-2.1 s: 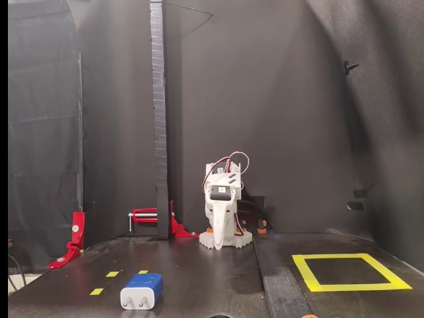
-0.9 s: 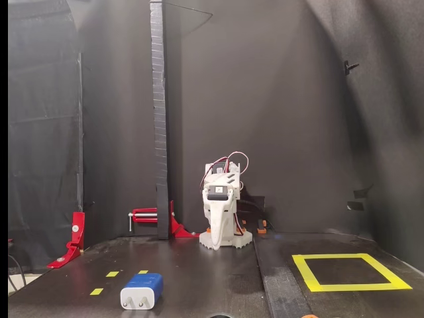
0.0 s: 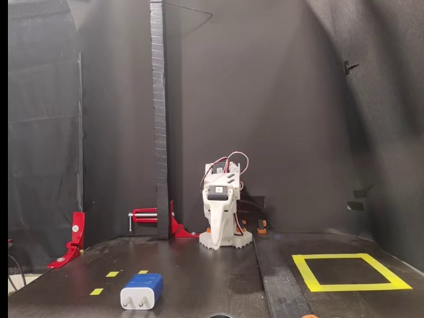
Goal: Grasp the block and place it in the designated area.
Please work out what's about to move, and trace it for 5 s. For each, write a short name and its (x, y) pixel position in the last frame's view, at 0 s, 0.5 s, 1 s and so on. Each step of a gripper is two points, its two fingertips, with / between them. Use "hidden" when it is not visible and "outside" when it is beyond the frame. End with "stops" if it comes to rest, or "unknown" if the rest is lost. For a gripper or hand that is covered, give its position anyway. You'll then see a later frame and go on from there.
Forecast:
gripper: (218, 252)/(218, 252) (215, 219)/(215, 219) (213, 181)/(213, 181) (203, 178)/(203, 178) (160, 186)/(160, 186) (156, 188)/(156, 188) (140, 177)/(140, 177) (132, 217)/(132, 217) (134, 233)/(134, 233) (139, 240)/(139, 240) (135, 240)/(135, 240)

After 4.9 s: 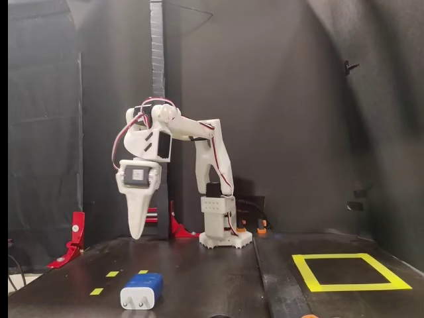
gripper: (136, 240)/(136, 240) (133, 241)/(133, 241) (137, 241)/(137, 241) (135, 244)/(150, 246) (133, 240)/(188, 244) (130, 248)/(182, 251) (121, 276)/(173, 280) (122, 291)/(174, 294) (123, 300)/(176, 302) (125, 302)/(179, 304) (126, 306)/(157, 307)

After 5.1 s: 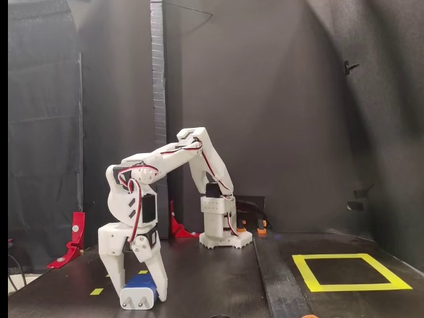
blue and white charger: (140, 292) (140, 292) (139, 273) (144, 243) (156, 224) (177, 222) (208, 222) (241, 222) (284, 217) (311, 211) (320, 227)
gripper: (127, 306)/(158, 307) (126, 307)/(157, 308) (126, 286)/(157, 288) (130, 254)/(160, 256) (141, 233)/(171, 235) (166, 232)/(194, 232) (177, 234)/(205, 235) (228, 235)/(257, 235) (282, 228)/(310, 227) (299, 222)/(326, 221) (308, 238)/(335, 238)

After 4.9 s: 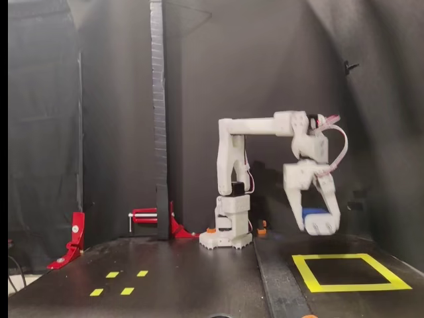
blue and white charger: (319, 221) (327, 252) (334, 261) stops
gripper: (305, 231)/(332, 231) (314, 260)/(342, 262) (318, 272)/(346, 274) (313, 268)/(357, 273) (313, 263)/(362, 268) (310, 231)/(360, 230) (300, 214)/(349, 212) (300, 215)/(314, 214) (304, 213)/(304, 213) (307, 214)/(307, 214) (299, 216)/(299, 216)

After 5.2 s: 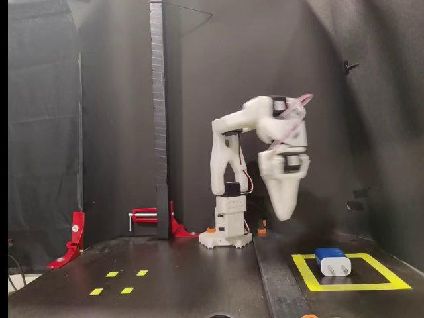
gripper: (282, 222)/(282, 222) (210, 230)/(210, 230) (197, 227)/(197, 227) (204, 203)/(204, 203) (218, 202)/(218, 202) (222, 240)/(222, 240) (223, 252)/(223, 252) stops

